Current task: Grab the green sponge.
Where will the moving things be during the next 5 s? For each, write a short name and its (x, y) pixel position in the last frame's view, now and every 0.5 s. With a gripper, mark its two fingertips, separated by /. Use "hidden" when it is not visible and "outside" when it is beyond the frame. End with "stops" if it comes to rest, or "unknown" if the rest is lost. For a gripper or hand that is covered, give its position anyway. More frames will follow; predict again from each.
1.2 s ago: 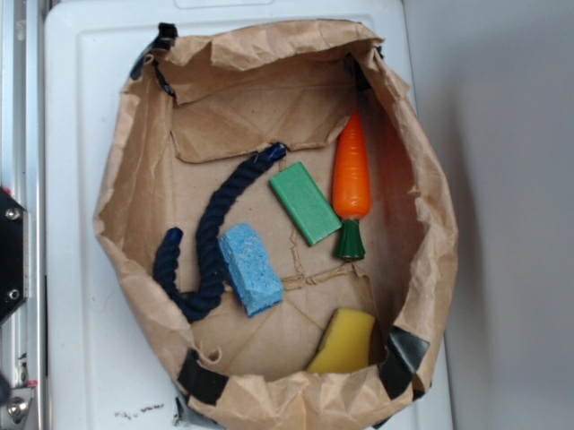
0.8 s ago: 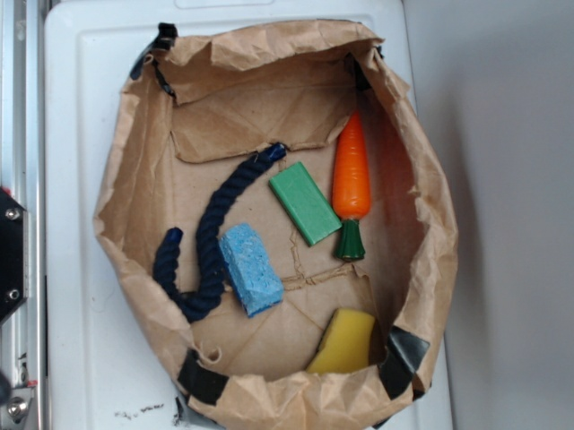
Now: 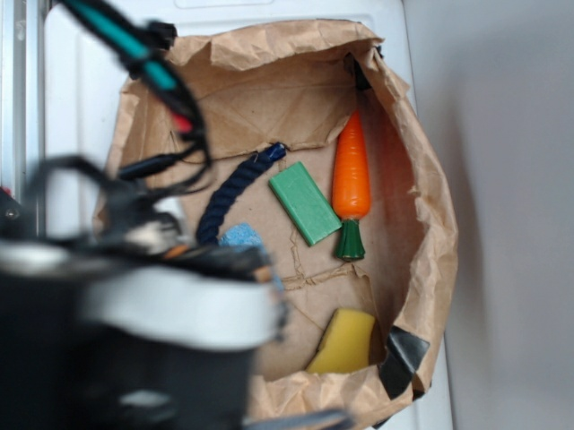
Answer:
yellow-green sponge: (343, 345) (343, 345) (343, 345) (343, 345) (343, 345) (344, 345) (345, 346) (347, 346) (348, 345) hidden (302, 322)
blue sponge: (251, 270) (251, 270) (251, 270) (251, 270) (251, 270) (251, 269) (251, 267) (253, 266) (260, 263) stops
robot's right gripper: (174, 263)/(206, 383) (222, 224)/(298, 302) (223, 222)/(300, 299) (249, 242)/(322, 305) (267, 271)/(331, 326) (275, 302)/(341, 356) (285, 323)/(354, 381) (294, 323)/(362, 374) (300, 325)/(356, 367) (302, 314)/(330, 333) (318, 273)/(339, 286)

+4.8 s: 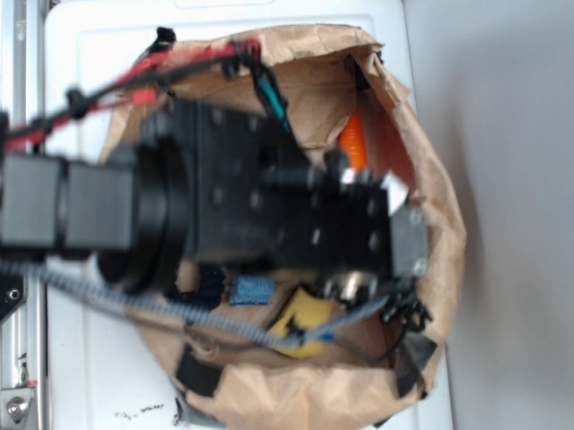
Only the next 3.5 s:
yellow-green sponge: (302, 323) (301, 321) (300, 321) (300, 321) hidden hidden (300, 316) (300, 272)
robot's right gripper: (312, 292)/(333, 305) (317, 259)/(340, 274) (287, 271)/(340, 310) (262, 301)/(323, 358) (280, 319)/(339, 371) (295, 330)/(334, 363) (294, 321)/(324, 347) (293, 282)/(326, 310)

